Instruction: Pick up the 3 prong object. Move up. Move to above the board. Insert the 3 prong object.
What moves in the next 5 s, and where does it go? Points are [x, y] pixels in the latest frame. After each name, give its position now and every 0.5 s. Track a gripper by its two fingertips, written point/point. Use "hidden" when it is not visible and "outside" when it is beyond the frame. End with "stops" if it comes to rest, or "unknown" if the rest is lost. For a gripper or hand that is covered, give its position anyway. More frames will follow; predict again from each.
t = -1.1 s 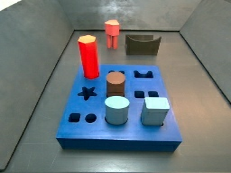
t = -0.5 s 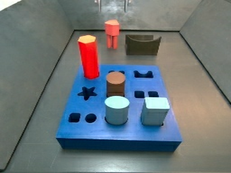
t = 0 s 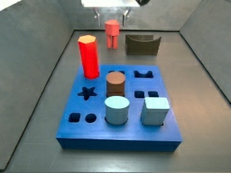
red three-prong peg: [112, 33] [112, 33] [112, 33] [110, 33] [109, 33] [113, 20] [117, 7] hidden hidden hidden hidden
gripper: [123, 26]/[102, 27] [120, 33]/[100, 34] [114, 33]/[105, 34] [114, 33]/[105, 33] [114, 32]/[105, 33] [116, 18]/[106, 19] [122, 4]/[111, 5] outside outside outside outside

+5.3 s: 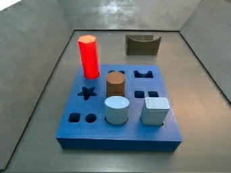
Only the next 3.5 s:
red three-prong peg: hidden [129, 1] [133, 16] [130, 31] [123, 42] [117, 53] [117, 58] [118, 63]
gripper: outside outside [146, 16]/[129, 13] [139, 44]/[124, 40] [131, 51]/[118, 47] [123, 57]/[110, 52] [123, 58]/[110, 53] [126, 67]/[113, 62]

